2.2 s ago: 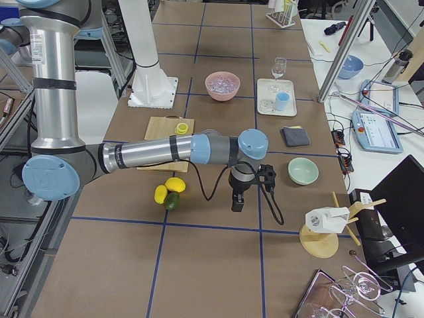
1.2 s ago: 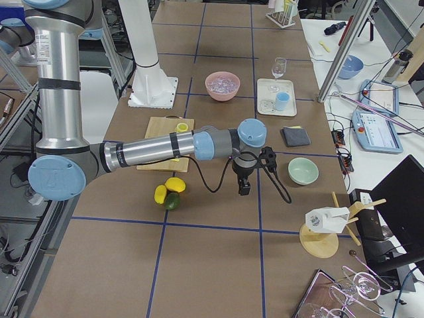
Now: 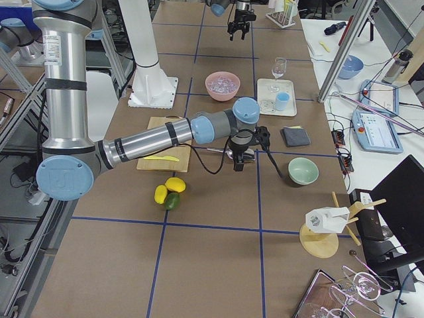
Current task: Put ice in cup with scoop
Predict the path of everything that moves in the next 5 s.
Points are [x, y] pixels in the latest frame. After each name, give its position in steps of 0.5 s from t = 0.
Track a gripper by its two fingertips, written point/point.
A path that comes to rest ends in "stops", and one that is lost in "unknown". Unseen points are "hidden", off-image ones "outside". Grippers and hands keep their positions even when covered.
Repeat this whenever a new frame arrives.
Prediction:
robot's left gripper: [241, 41]/[231, 42] [234, 62]/[221, 61] [225, 76]/[212, 74] [225, 80]/[211, 79] stops
robot's right gripper: [233, 149]/[236, 168] [229, 139]/[230, 157] [221, 131]/[221, 148] [213, 127]/[212, 143] [207, 127]/[206, 142] [210, 135]/[208, 149] [214, 139]/[211, 152] [212, 144]/[209, 155] [213, 146]/[212, 156] stops

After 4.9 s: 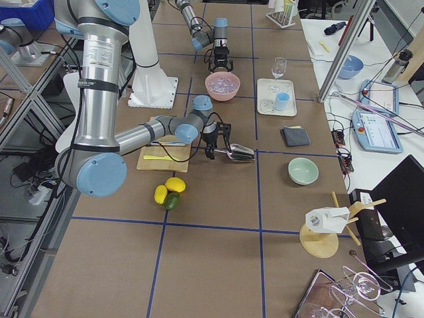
metal scoop: [237, 152] [237, 153] [238, 149] [239, 137] [241, 118] [237, 96] [231, 82] [227, 81] [223, 80] [221, 80] [219, 81]
robot's right gripper: [215, 149]/[213, 159] [213, 150]/[211, 158] [213, 149]/[212, 152] [214, 138]/[214, 141] [216, 123]/[217, 126] [217, 103]/[219, 106] [213, 88]/[216, 89] [215, 84]/[218, 85] [215, 83]/[218, 83] [212, 83]/[216, 82] [211, 81]/[215, 81]

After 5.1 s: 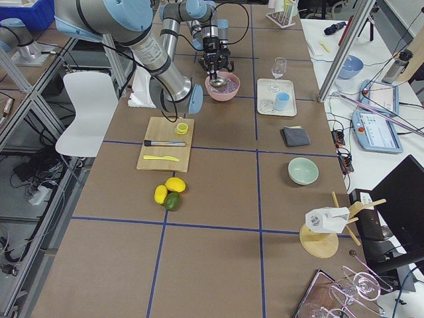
metal scoop: [218, 81] [219, 81] [219, 82] [220, 82] [222, 84] [224, 83] [226, 82] [228, 81] [229, 80] [229, 79] [237, 79]
robot's right gripper: [212, 80]/[216, 80] [212, 80]/[216, 80] [213, 83]/[217, 83] [214, 89]/[218, 89] [214, 96]/[218, 96] [214, 99]/[218, 100] [214, 101]/[217, 102] [215, 99]/[218, 100] [215, 98]/[218, 99] [213, 94]/[217, 96] [215, 92]/[218, 94]

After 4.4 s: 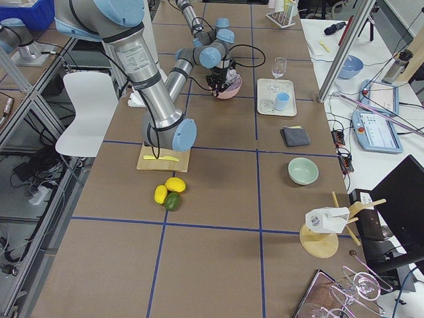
metal scoop: [229, 79] [236, 79] [246, 80] [262, 83] [267, 82] [271, 82] [271, 85] [271, 87] [271, 89] [270, 88] [269, 86]
robot's right gripper: [214, 95]/[217, 96] [215, 92]/[217, 94] [224, 92]/[226, 94] [238, 89]/[239, 91] [246, 87]/[247, 89] [246, 86]/[247, 89] [246, 90]/[247, 93] [245, 86]/[246, 88] [246, 87]/[247, 89] [246, 85]/[247, 87] [249, 82]/[250, 84]

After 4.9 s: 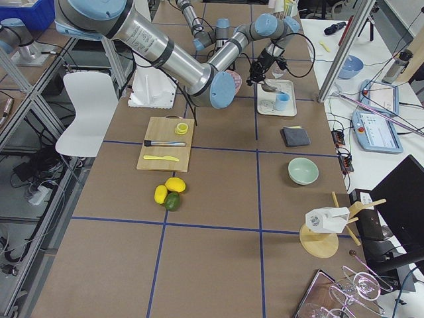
metal scoop: [269, 87] [269, 85] [269, 84] [267, 90] [262, 105] [255, 121] [248, 138] [242, 150] [240, 153] [238, 156] [236, 157]
robot's left gripper: [230, 79]/[216, 79] [230, 79]/[216, 79] [230, 79]/[216, 79] [230, 79]/[216, 79] [230, 79]/[216, 79] [233, 76]/[220, 77] [241, 66]/[229, 68] [250, 50]/[238, 54] [250, 31]/[240, 36] [252, 18]/[244, 24] [251, 15]/[243, 22]
robot's right gripper: [247, 83]/[248, 86] [251, 79]/[252, 82] [249, 80]/[251, 83] [244, 84]/[245, 86] [233, 102]/[234, 105] [227, 130]/[227, 133] [219, 146]/[219, 149] [214, 152]/[214, 155] [214, 157]/[214, 160] [210, 158]/[210, 162] [209, 159]/[209, 162]

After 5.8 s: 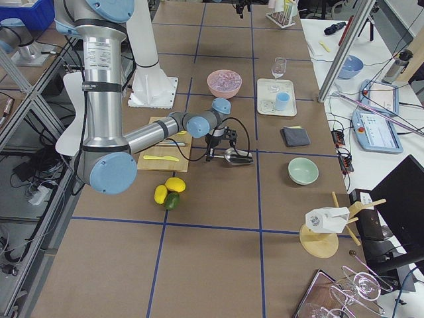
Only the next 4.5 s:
robot's left gripper: [248, 14]/[241, 20] [248, 10]/[241, 16] [246, 3]/[241, 9] outside/[238, 2] outside outside outside outside stops
robot's right gripper: [208, 158]/[208, 161] [210, 150]/[209, 159] [218, 146]/[217, 160] [226, 159]/[225, 176] [228, 174]/[228, 193] [229, 176]/[229, 195] [229, 181]/[229, 201] [227, 185]/[227, 205] stops

